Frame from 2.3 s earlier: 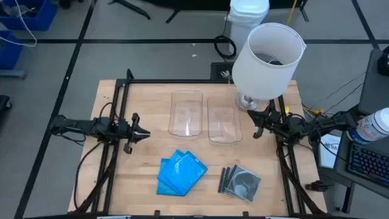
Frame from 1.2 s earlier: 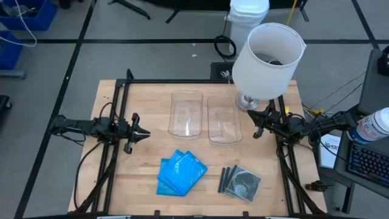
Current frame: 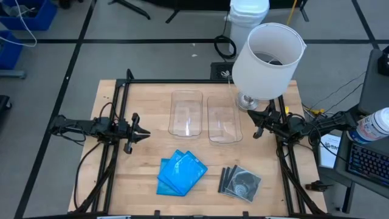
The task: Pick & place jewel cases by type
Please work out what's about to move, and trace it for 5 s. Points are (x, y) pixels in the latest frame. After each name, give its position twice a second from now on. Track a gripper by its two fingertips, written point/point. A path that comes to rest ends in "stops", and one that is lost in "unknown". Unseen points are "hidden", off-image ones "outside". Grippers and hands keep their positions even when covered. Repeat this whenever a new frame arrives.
robot's left gripper: (151, 133)/(151, 136) (151, 133)/(151, 136) (152, 133)/(151, 136) (151, 133)/(151, 136) (151, 133)/(151, 136) (151, 133)/(151, 136) (151, 133)/(151, 136) (151, 133)/(151, 136) (150, 131)/(150, 133) (152, 125)/(152, 128) (157, 128)/(157, 131)

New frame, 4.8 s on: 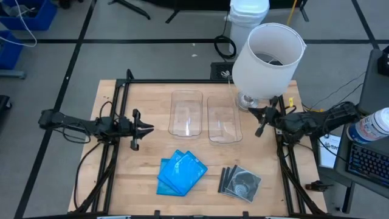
robot's left gripper: (155, 127)/(155, 129) (161, 134)/(160, 137) (190, 149)/(190, 152) (205, 161)/(205, 164) (207, 170)/(206, 173) (227, 190)/(225, 193) (227, 190)/(225, 193) (230, 195)/(229, 198) (229, 195)/(227, 197) (230, 190)/(229, 192) (231, 188)/(230, 191)
robot's right gripper: (249, 107)/(249, 107) (255, 133)/(255, 133) (264, 152)/(264, 151) (261, 168)/(262, 164) (260, 173)/(262, 169) (259, 174)/(261, 170) (258, 174)/(260, 169) (259, 176)/(261, 172) (259, 177)/(260, 172) (258, 176)/(259, 172) (262, 181)/(264, 177)

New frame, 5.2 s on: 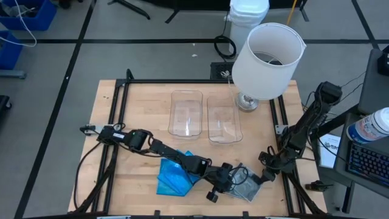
black jewel case with clear lid: (246, 183) (245, 182) (245, 182) (244, 184) (244, 185) (247, 192) (245, 191) (238, 171) (231, 138) (226, 123) (223, 127)
robot's left gripper: (231, 188)/(230, 191) (232, 187)/(231, 190) (232, 187)/(230, 189) (232, 190)/(230, 193) (225, 196)/(224, 198) (210, 200)/(208, 202) (207, 198)/(205, 200) (197, 203)/(195, 206) (195, 206)/(193, 209) stops
robot's right gripper: (261, 184)/(263, 180) (260, 188)/(261, 184) (258, 185)/(258, 183) (257, 185)/(257, 184) (258, 184)/(257, 183) (258, 185)/(257, 184) (256, 183)/(255, 182) (252, 167)/(251, 166) (243, 126)/(243, 125) (232, 114)/(232, 113) (229, 122)/(230, 121)

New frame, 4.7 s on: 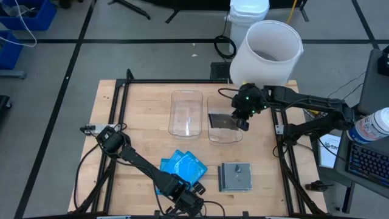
black jewel case with clear lid: (224, 122) (222, 131) (222, 130) stops
robot's left gripper: (194, 206)/(191, 208) (194, 207)/(192, 209) (195, 206)/(193, 208) (197, 201)/(195, 203) (181, 189)/(179, 192) (172, 179)/(171, 182) (170, 171)/(169, 174) (168, 176)/(168, 179) (166, 177)/(165, 180) stops
robot's right gripper: (231, 115)/(231, 114) (229, 124)/(229, 123) (230, 125)/(231, 122) (231, 122)/(232, 116) (226, 139)/(225, 132) (212, 169)/(210, 163) (205, 179)/(203, 173) (196, 183)/(197, 173) (203, 186)/(205, 178) (206, 174)/(210, 169) (202, 173)/(205, 168)

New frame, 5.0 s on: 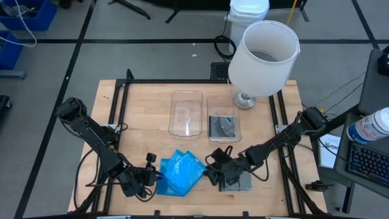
blue jewel case: (184, 173) (184, 173) (184, 173) (184, 173) (184, 173) (184, 173) (184, 174) (182, 176) (183, 176) (185, 150) (188, 118)
robot's right gripper: (202, 173)/(205, 168) (205, 169)/(210, 165) (205, 169)/(210, 165) (204, 166)/(209, 162) (201, 169)/(206, 166) (200, 170)/(204, 167) (200, 169)/(202, 168) (199, 170)/(200, 169) (199, 167)/(199, 166) (202, 152)/(202, 151) (206, 111)/(207, 110)

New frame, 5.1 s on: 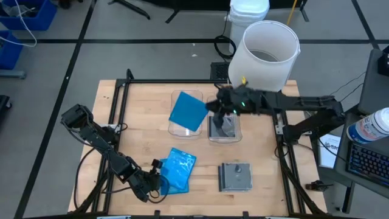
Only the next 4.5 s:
blue jewel case: (188, 111) (188, 116) (187, 119) stops
robot's left gripper: (165, 183)/(163, 185) (165, 182)/(163, 185) (164, 182)/(163, 185) (164, 182)/(163, 185) (164, 182)/(163, 185) (173, 174)/(172, 176) (184, 186)/(183, 189) (181, 188)/(180, 190) (191, 180)/(190, 183) (199, 180)/(198, 183)
robot's right gripper: (205, 105)/(206, 103) (197, 106)/(197, 105) (195, 110)/(195, 109) (195, 112)/(196, 108) (195, 111)/(197, 105) (210, 129)/(210, 128) (226, 155)/(226, 155) (232, 162)/(232, 162) (239, 161)/(239, 161) (251, 168)/(251, 168)

